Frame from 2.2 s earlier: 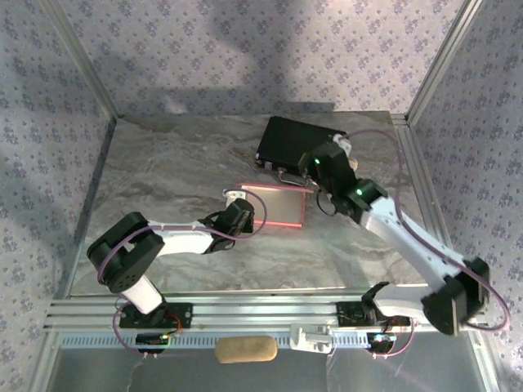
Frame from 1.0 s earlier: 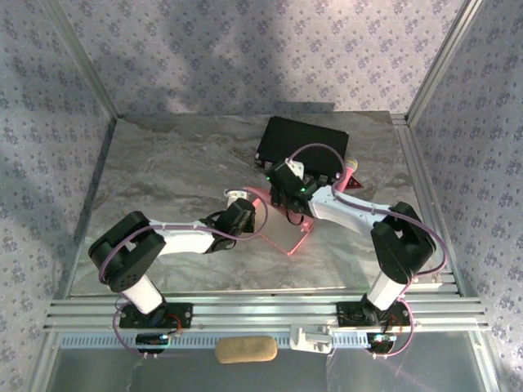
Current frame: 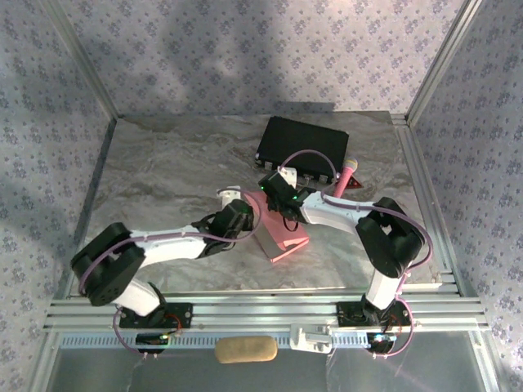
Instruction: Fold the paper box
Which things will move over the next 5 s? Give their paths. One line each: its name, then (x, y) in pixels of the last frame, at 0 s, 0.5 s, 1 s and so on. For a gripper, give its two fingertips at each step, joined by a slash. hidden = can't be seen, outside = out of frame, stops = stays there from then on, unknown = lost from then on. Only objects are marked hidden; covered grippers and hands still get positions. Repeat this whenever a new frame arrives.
pink paper box: (276, 225) (276, 225) (276, 225) (276, 225) (275, 225) (270, 225) (263, 219) stops
robot's left gripper: (241, 210)/(248, 209) (228, 204)/(244, 197) (245, 219)/(260, 212) (240, 230)/(253, 223) (219, 199)/(234, 191) (235, 192)/(250, 191) (227, 209)/(240, 206) (227, 224)/(239, 217) (225, 222)/(236, 217) (230, 219)/(237, 216) (233, 220)/(238, 218)
robot's right gripper: (277, 197)/(282, 197) (277, 197)/(282, 198) (277, 197)/(283, 198) (282, 195)/(287, 196) (302, 220)/(315, 226) (285, 228)/(298, 243) (286, 206)/(298, 220) (289, 199)/(303, 207) (290, 211)/(303, 217) (291, 215)/(300, 219) (290, 216)/(299, 220)

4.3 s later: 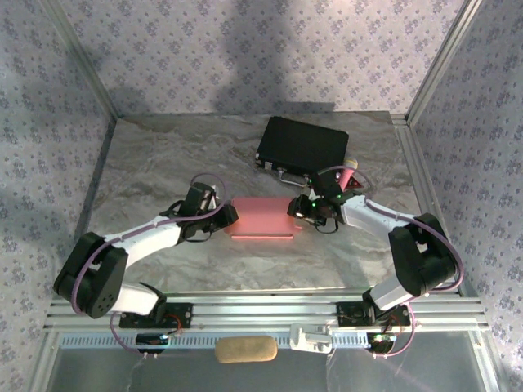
robot's left gripper: (229, 219)/(236, 216) (232, 219)/(237, 216) (235, 223)/(239, 221) (235, 226)/(237, 225) (221, 226)/(235, 222) (231, 229)/(237, 227) (234, 227)/(237, 226) (235, 226)/(237, 225) (235, 224)/(235, 224) stops
robot's right gripper: (290, 213)/(300, 217) (291, 214)/(300, 219) (291, 218)/(296, 221) (292, 225)/(295, 226) (293, 224)/(295, 225) (292, 225)/(294, 225) (295, 222)/(303, 224) (293, 226)/(297, 227) (294, 221)/(302, 224) (287, 219)/(299, 225) (278, 216)/(287, 221)

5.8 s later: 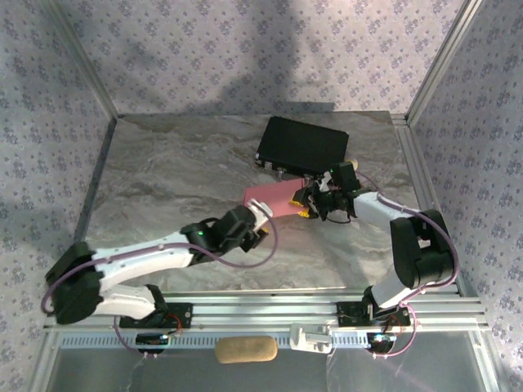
pink paper box: (275, 200) (282, 205) (285, 207) (278, 215) (262, 232) (262, 229) stops
robot's left gripper: (249, 215)/(262, 228) (259, 213)/(265, 229) (265, 216)/(267, 223) (261, 223)/(263, 229) (243, 236)/(246, 243) (242, 228)/(246, 237) (243, 227)/(247, 236) (243, 226)/(247, 236) (244, 225)/(248, 236) (244, 219)/(249, 231) (246, 219)/(251, 228)
robot's right gripper: (290, 203)/(294, 209) (298, 208)/(302, 216) (300, 205)/(307, 219) (320, 182)/(330, 195) (311, 206)/(323, 207) (301, 207)/(315, 204) (295, 207)/(307, 202) (293, 206)/(300, 203) (294, 207)/(296, 206) (295, 208)/(295, 208) (292, 211)/(292, 211)

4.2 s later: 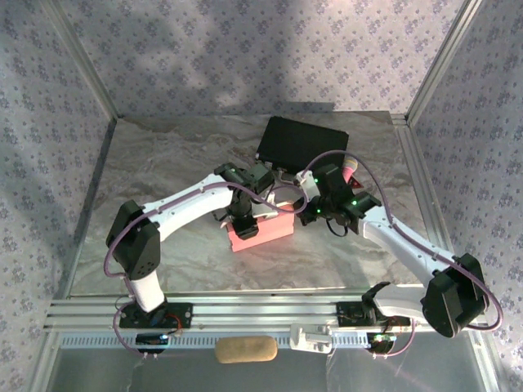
pink paper box: (261, 227) (259, 227) (258, 227) (257, 227) (256, 227) (255, 226) (254, 226) (251, 225) stops
robot's left gripper: (243, 223)/(248, 235) (245, 218)/(250, 229) (247, 220)/(252, 229) (247, 222)/(251, 231) (246, 222)/(250, 231) (246, 221)/(250, 230) (246, 220)/(251, 230) (243, 216)/(249, 225) (241, 213)/(248, 222) stops
robot's right gripper: (295, 207)/(295, 207) (293, 210)/(293, 210) (294, 210)/(295, 209) (292, 205)/(299, 201) (289, 208)/(294, 204) (289, 208)/(292, 206) (290, 206)/(290, 206) (287, 208)/(287, 208) stops

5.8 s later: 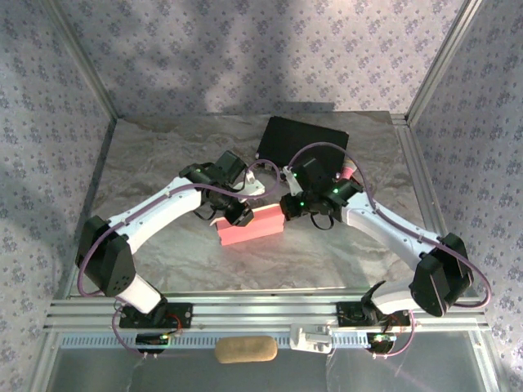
robot's left gripper: (243, 215)/(249, 220) (243, 214)/(248, 220) (241, 211)/(249, 219) (217, 204)/(228, 211) (203, 224)/(211, 227) (210, 224)/(212, 225) (212, 223)/(212, 223) (214, 223)/(214, 223) (215, 221)/(215, 221) stops

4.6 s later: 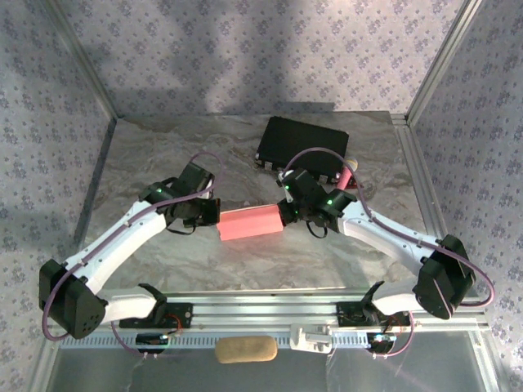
robot's right gripper: (283, 209)/(283, 208) (283, 209)/(283, 208) (283, 209)/(283, 209) (282, 210)/(282, 210) (277, 218)/(288, 214) (282, 203)/(298, 212) (279, 207)/(286, 227) (282, 208)/(284, 220) (283, 210)/(285, 217) stops

